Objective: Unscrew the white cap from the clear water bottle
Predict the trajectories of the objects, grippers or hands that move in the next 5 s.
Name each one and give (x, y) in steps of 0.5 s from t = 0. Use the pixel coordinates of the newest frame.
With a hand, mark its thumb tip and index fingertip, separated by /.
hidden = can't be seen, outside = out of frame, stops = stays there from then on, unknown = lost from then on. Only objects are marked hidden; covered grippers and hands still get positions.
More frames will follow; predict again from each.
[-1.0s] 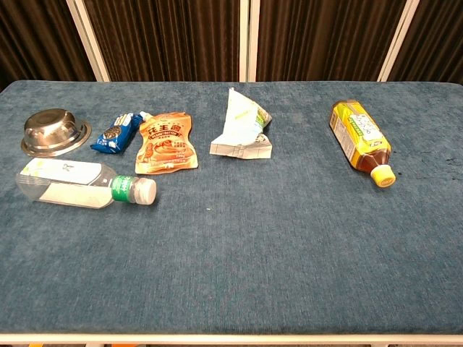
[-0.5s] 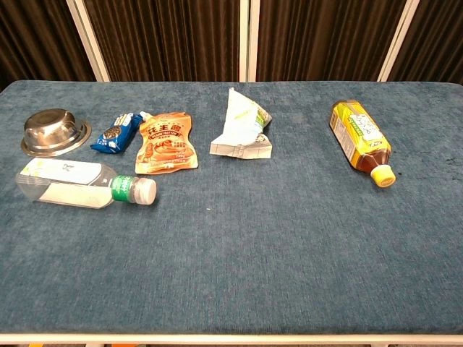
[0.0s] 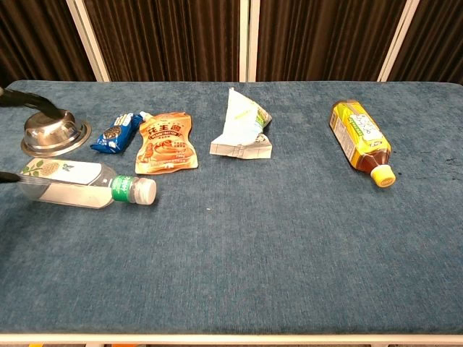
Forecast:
clear water bottle with green label: (81, 184) (81, 184) (96, 173) (145, 148) (221, 124) (232, 122) (230, 123) (229, 127) stops
white bottle cap: (146, 192) (146, 192) (163, 166) (217, 112) (299, 65) (315, 64) (312, 66) (313, 72) (311, 69) (310, 69) (314, 72)
left robot hand: (20, 178)/(61, 116) (57, 200)/(89, 146) (79, 188)/(88, 149) (129, 168)/(131, 127) (199, 150)/(200, 107) (210, 150)/(210, 103) (206, 151)/(208, 104) (205, 154)/(207, 108) stops
right robot hand: outside outside outside outside (389, 101)/(334, 40) (354, 114)/(301, 47) (367, 119)/(313, 46) (363, 124)/(295, 56) (360, 107)/(298, 35) (372, 119)/(311, 48) (371, 123)/(305, 50)

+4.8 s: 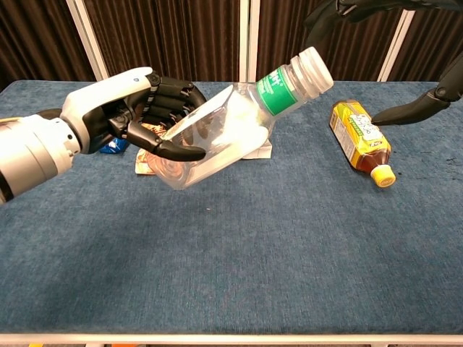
clear water bottle with green label: (229, 127) (229, 127) (230, 120) (231, 114) (230, 114) (228, 114) (188, 128) (159, 158) (137, 187) stops
white bottle cap: (313, 72) (314, 72) (315, 58) (315, 47) (315, 48) (316, 40) (359, 27) (368, 76) (357, 144) (326, 205) (315, 212)
left robot hand: (205, 154)/(208, 108) (205, 154)/(207, 108) (206, 148)/(207, 102) (207, 144)/(208, 98) (207, 145)/(208, 99) (203, 146)/(205, 101) (164, 153)/(168, 108) (133, 175)/(147, 129) (109, 189)/(131, 141) (30, 141)/(44, 83) outside
right robot hand: (371, 121)/(308, 48) (370, 127)/(301, 53) (347, 93)/(299, 39) (329, 65)/(299, 28) (328, 64)/(303, 27) (328, 55)/(306, 18) (371, 41)/(349, 5) (379, 89)/(357, 58) (367, 154)/(345, 130) (343, 204)/(318, 178) (418, 148)/(373, 81)

